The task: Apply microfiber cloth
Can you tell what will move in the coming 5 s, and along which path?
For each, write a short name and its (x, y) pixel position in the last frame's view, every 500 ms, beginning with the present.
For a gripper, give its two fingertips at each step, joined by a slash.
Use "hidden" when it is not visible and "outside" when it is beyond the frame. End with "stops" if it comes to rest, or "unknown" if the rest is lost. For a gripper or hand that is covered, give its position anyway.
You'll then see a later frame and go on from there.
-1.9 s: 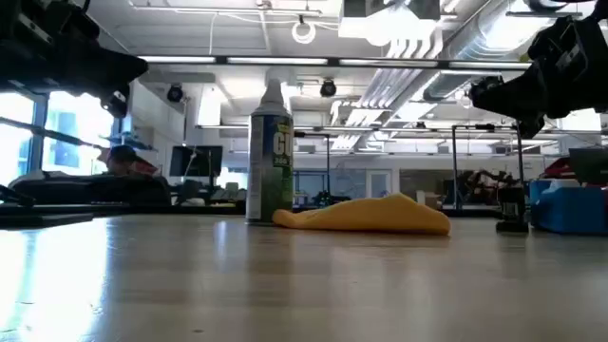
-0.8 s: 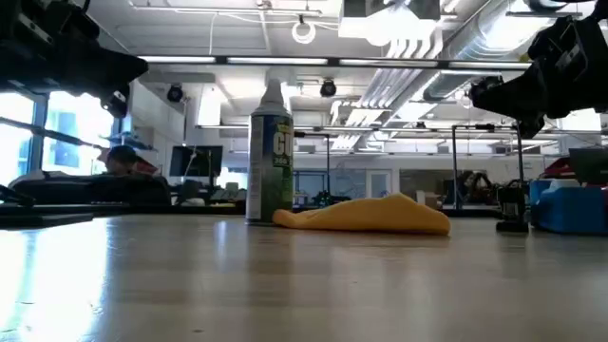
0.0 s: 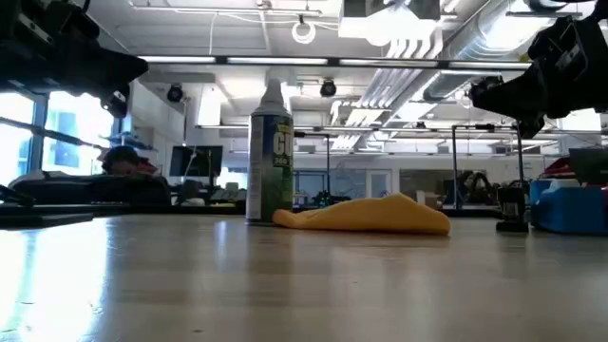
left gripper: (147, 65)/(145, 69) (148, 58)/(146, 63) (150, 39)/(149, 45) (139, 0)/(135, 4) outside (114, 116)/(120, 118) (52, 157)/(58, 157) (49, 179)/(55, 178) (46, 194)/(52, 192) (36, 215)/(43, 213) (3, 219)/(13, 217)

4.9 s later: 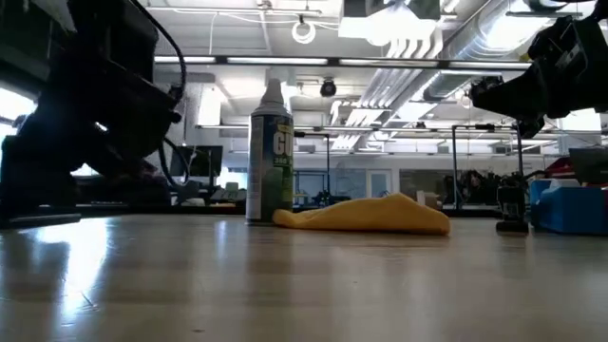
black smartphone: (27, 221) (43, 227) (90, 231) (137, 236) (156, 237) (156, 237) (157, 238) (164, 238) (172, 239) (214, 243) (248, 243)
left gripper: (2, 219)/(11, 216) (9, 223)/(21, 220) (53, 193)/(64, 191) (97, 163)/(107, 161) (108, 171)/(132, 161) (98, 204)/(143, 180) (93, 231)/(156, 196) (109, 230)/(169, 202) (125, 230)/(184, 207) (128, 243)/(184, 202) (143, 249)/(200, 197)
right gripper: (473, 103)/(469, 95) (473, 103)/(469, 95) (473, 101)/(469, 94) (472, 100)/(469, 93) (472, 82)/(469, 75) (473, 52)/(471, 45) (453, 45)/(452, 38) (353, 129)/(349, 123) (256, 202)/(248, 195) (274, 225)/(256, 191) (305, 212)/(283, 167)

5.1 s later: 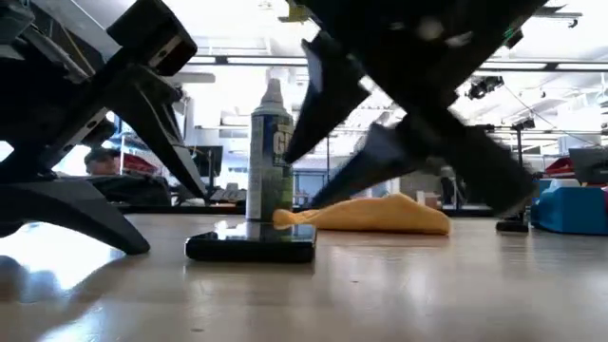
black smartphone: (253, 242) (245, 242) (228, 221) (217, 199) (247, 167) (253, 53) hidden hidden hidden hidden hidden
left gripper: (147, 250)/(205, 197) (172, 245)/(233, 195) (233, 247)/(264, 179) (243, 230)/(276, 167) (243, 183)/(257, 155) outside outside outside outside outside outside
right gripper: (310, 206)/(287, 161) (308, 235)/(283, 192) (290, 248)/(268, 204) (283, 238)/(265, 192) (310, 159)/(290, 111) outside outside outside outside outside outside

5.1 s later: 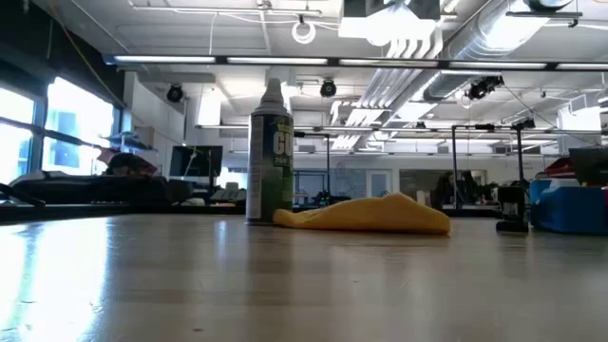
black smartphone: hidden hidden hidden (149, 10) (147, 37) (124, 40) (108, 55) (110, 70) (122, 80) (135, 92) (147, 97)
green and blue spray can: (270, 157) (270, 157) (270, 157) (270, 157) (270, 157) (270, 157) (270, 157) (253, 152) (227, 141) (204, 126) (195, 121)
left gripper: outside outside outside outside (157, 19)/(160, 6) (140, 11)/(143, 1) (126, 26)/(130, 15) (126, 41)/(130, 29) (137, 52)/(142, 41) (155, 65)/(159, 52) (169, 68)/(173, 56)
right gripper: outside outside outside (331, 10)/(327, 6) (313, 44)/(309, 42) (299, 106)/(294, 103) (289, 136)/(282, 133) (270, 148)/(261, 143) (249, 142)/(241, 134) (236, 119)/(230, 110) (273, 77)/(267, 66)

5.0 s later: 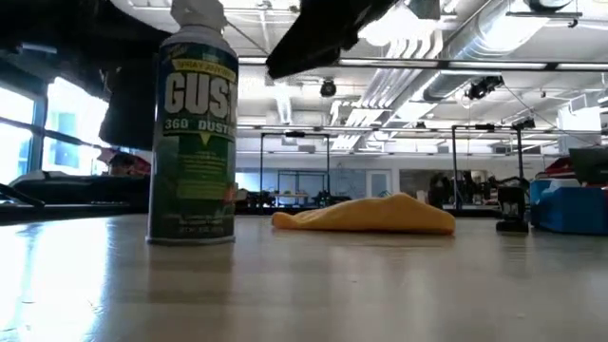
black smartphone: (147, 97) (165, 91) (175, 73) (179, 47) (183, 22) (198, 25) (219, 48) (237, 66) stops
left gripper: (169, 68)/(173, 56) (183, 58)/(186, 47) outside outside outside outside outside (232, 37)/(233, 25) stops
right gripper: (273, 77)/(267, 66) (252, 29)/(247, 22) outside outside outside outside outside (213, 10)/(204, 4) stops

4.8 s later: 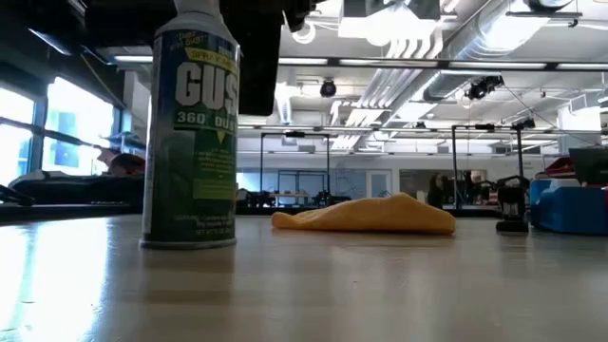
black smartphone: (239, 62) (234, 71) (228, 80) (222, 90) (217, 104) (230, 60) (222, 68) (213, 88) (214, 89) (215, 75) (210, 67)
left gripper: (237, 34)/(239, 23) (233, 43)/(235, 31) (228, 51)/(231, 39) (224, 62)/(229, 50) (223, 79)/(229, 67) (235, 38)/(238, 27) (227, 53)/(231, 41) (227, 88)/(233, 76) (242, 104)/(247, 91) (240, 88)/(243, 74) (234, 79)/(237, 65)
right gripper: (211, 11)/(201, 5) (209, 14)/(198, 8) (208, 16)/(195, 10) (206, 17)/(192, 11) (205, 17)/(190, 11) (205, 17)/(190, 11) outside outside outside outside outside

